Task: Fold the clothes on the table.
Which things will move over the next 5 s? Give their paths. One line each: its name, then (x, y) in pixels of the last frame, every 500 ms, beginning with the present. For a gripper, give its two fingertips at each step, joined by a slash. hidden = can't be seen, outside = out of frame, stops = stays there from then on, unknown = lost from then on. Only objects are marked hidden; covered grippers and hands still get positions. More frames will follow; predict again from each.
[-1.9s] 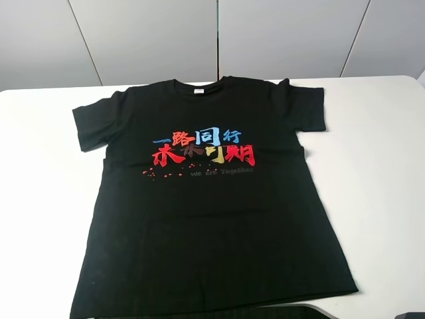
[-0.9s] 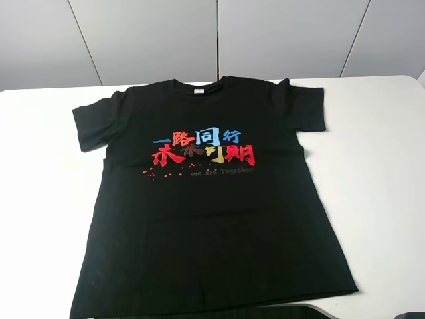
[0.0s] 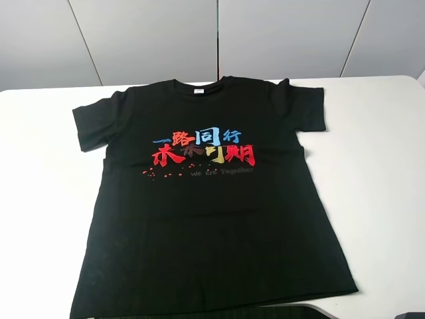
left gripper: outside outside outside (46, 159)/(50, 154) (79, 167)/(82, 162) (86, 175)/(88, 159) (96, 170)/(99, 152) (99, 173)/(115, 163) (99, 175)/(120, 168) (100, 176)/(121, 169) (100, 177)/(122, 171)
right gripper: outside outside (384, 92)/(379, 85) (330, 121)/(326, 115) (305, 152)/(299, 142) (304, 154)/(293, 146) (301, 155)/(287, 148) (302, 157)/(287, 152) (302, 160)/(286, 156) (302, 164)/(286, 160) (301, 166)/(286, 161)

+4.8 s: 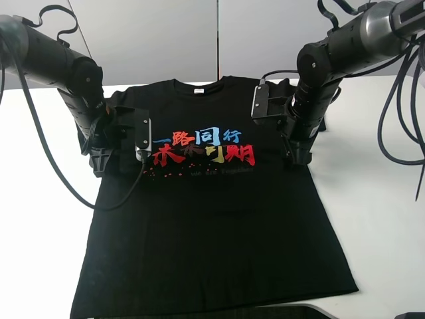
black printed T-shirt: (206, 199) (208, 197) (209, 195) (210, 193) (210, 192) (210, 192) (209, 193) (207, 195) (206, 195) (206, 188) (210, 156)
left gripper: (100, 176)/(122, 170) (100, 179)/(122, 171) (100, 183)/(123, 172) (100, 182)/(122, 171) (100, 177)/(122, 169) (101, 176)/(119, 170) (99, 178)/(111, 173) (98, 181)/(104, 177) (97, 182)/(102, 179) (98, 175)/(102, 173) (98, 136)/(102, 133)
right gripper: (301, 166)/(286, 162) (301, 165)/(287, 160) (300, 164)/(289, 158) (300, 164)/(290, 157) (299, 163)/(291, 157) (297, 164)/(290, 159) (295, 164)/(291, 161) (293, 165)/(290, 162) (292, 165)/(289, 162) (293, 158)/(290, 155) (304, 119)/(300, 116)

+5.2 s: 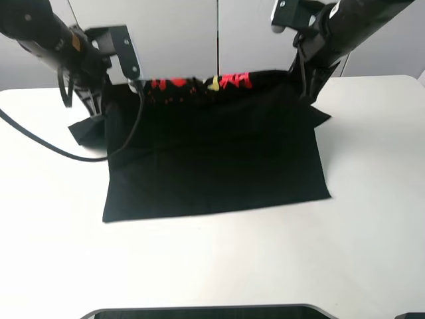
black printed T-shirt: (212, 143) (213, 84) (211, 68) (207, 145) (207, 145) (204, 135) (202, 134) (205, 130) (210, 128) (214, 128) (214, 128)
left gripper: (98, 120)/(102, 117) (95, 62)/(99, 60) (89, 58)/(94, 55) (83, 166)/(88, 163) (90, 165)/(95, 162) (93, 145)/(98, 143) (100, 139)/(105, 137) (112, 139)/(117, 136) (122, 136)/(129, 131) (127, 127)/(134, 120) (123, 109)/(129, 104)
right gripper: (308, 104)/(304, 101) (313, 56)/(308, 54) (315, 50)/(310, 47) (314, 146)/(309, 141) (304, 152)/(299, 148) (285, 137)/(281, 133) (276, 147)/(272, 144) (283, 142)/(279, 138) (289, 132)/(282, 125) (297, 111)/(285, 105) (299, 104)/(287, 102)

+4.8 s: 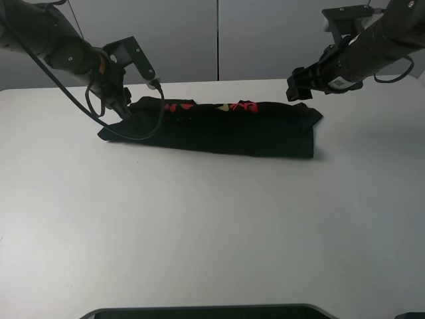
black printed T-shirt: (214, 128) (214, 128) (214, 128) (214, 128) (211, 130) (246, 132) (287, 131) (279, 120) (304, 101) (335, 97) (313, 115)
left gripper: (126, 119)/(131, 114) (120, 98)/(125, 93) (114, 78)/(119, 72) (108, 57)/(113, 51) (98, 42)/(103, 34) (85, 23)/(90, 15) outside outside outside outside outside
right gripper: (303, 98)/(290, 98) (294, 109)/(284, 106) (285, 120)/(278, 115) (275, 131)/(272, 124) (286, 136)/(282, 127) (326, 131)/(323, 125) (363, 113)/(361, 108) (333, 78)/(330, 73) (362, 48)/(358, 43) (393, 36)/(390, 31) (336, 66)/(334, 61)

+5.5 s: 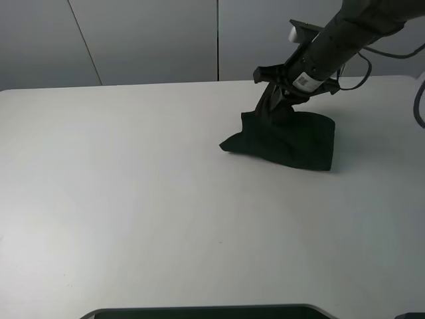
black printed T-shirt: (286, 136) (280, 138) (272, 135) stops
right gripper: (272, 112)/(270, 108) (250, 132)/(247, 127) (229, 127)/(222, 116) (253, 120)/(248, 113) (235, 136)/(230, 130) (224, 138)/(220, 133) (259, 54)/(237, 52) outside outside outside outside

